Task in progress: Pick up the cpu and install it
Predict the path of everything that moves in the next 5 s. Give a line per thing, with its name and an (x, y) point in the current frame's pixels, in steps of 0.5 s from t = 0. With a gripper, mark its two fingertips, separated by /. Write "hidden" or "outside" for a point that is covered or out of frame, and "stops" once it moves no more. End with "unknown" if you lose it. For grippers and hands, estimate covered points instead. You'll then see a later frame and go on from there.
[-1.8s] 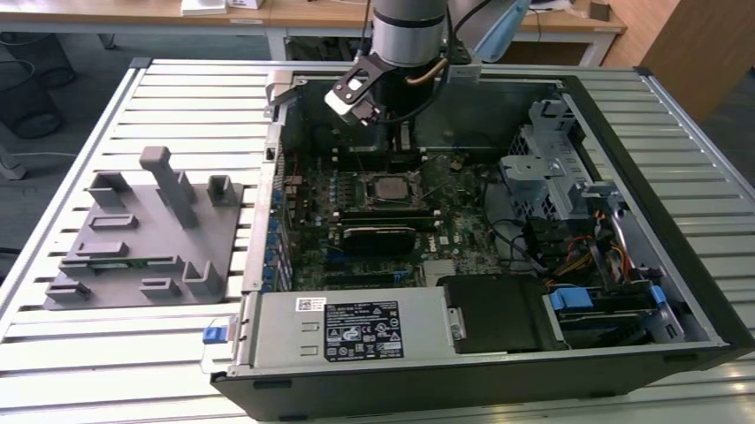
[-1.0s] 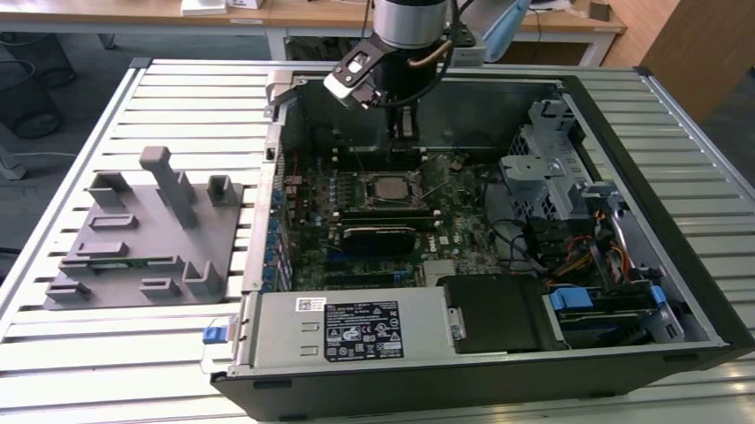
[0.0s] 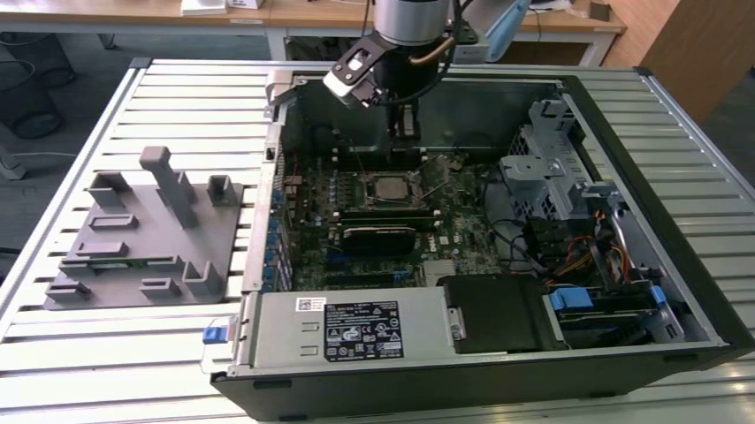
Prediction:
gripper: (396, 167)/(396, 167) (398, 170)/(398, 169) (407, 170)/(407, 169) (415, 169)/(415, 169) (421, 170)/(420, 170) (427, 171)/(427, 170) (438, 170)/(438, 170) (447, 169)/(447, 169) (454, 167)/(454, 166) (459, 168)/(459, 168) (459, 171)/(459, 171)

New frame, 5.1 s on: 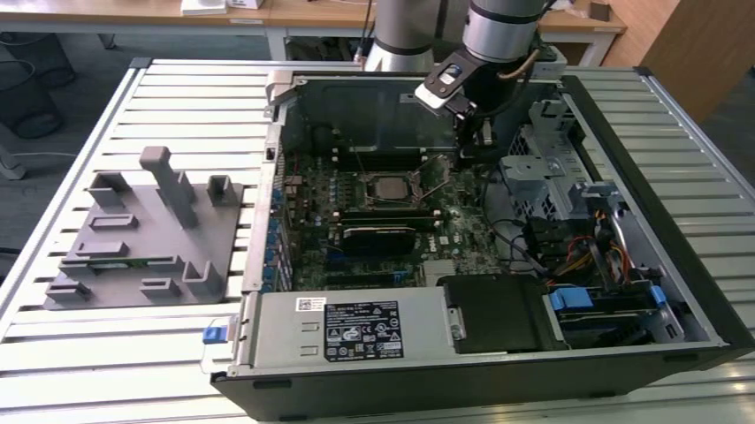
metal CPU socket cover: (432, 177) (432, 177) (431, 176) (430, 176) (429, 175) (427, 174) (426, 174) (423, 173) (422, 173) stops
gripper: (459, 171)/(459, 171) (458, 174)/(458, 173) (455, 174)/(455, 174) (452, 174)/(452, 174) (448, 174)/(448, 174) (445, 175)/(445, 174) (442, 176)/(442, 175) (439, 177)/(439, 176) (436, 177)/(436, 177) (433, 178)/(433, 178) (430, 178)/(429, 178)

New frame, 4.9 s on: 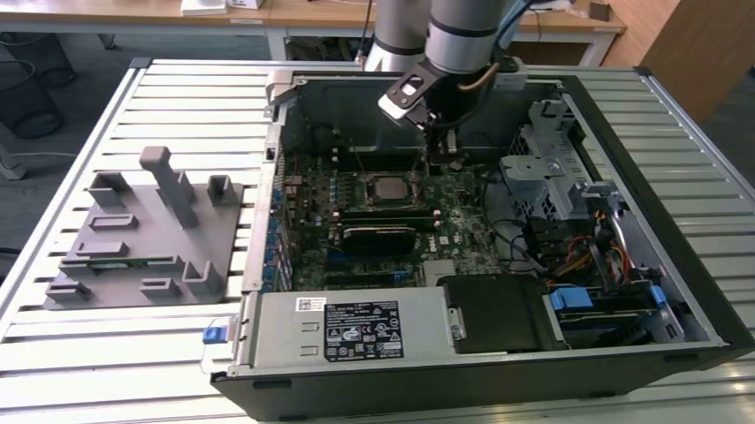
metal CPU socket cover: (418, 172) (416, 172) (411, 174) (396, 184) stops
gripper: (430, 178)/(430, 178) (427, 179)/(427, 178) (424, 179)/(424, 178) (420, 179)/(420, 179) (416, 179)/(416, 179) (410, 180)/(410, 180) (400, 181)/(400, 181) (389, 182)/(389, 182) (384, 184)/(384, 184) (381, 186)/(381, 186) (378, 189)/(378, 188)

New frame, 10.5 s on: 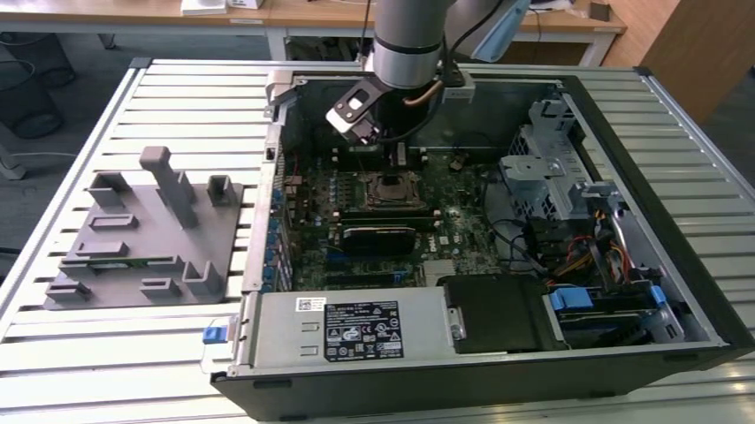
gripper: (389, 188)/(388, 188) (389, 186)/(389, 185) (389, 182)/(389, 182) (389, 179)/(389, 178) (390, 175)/(390, 175) (391, 170)/(390, 170) (391, 167)/(391, 167) stops

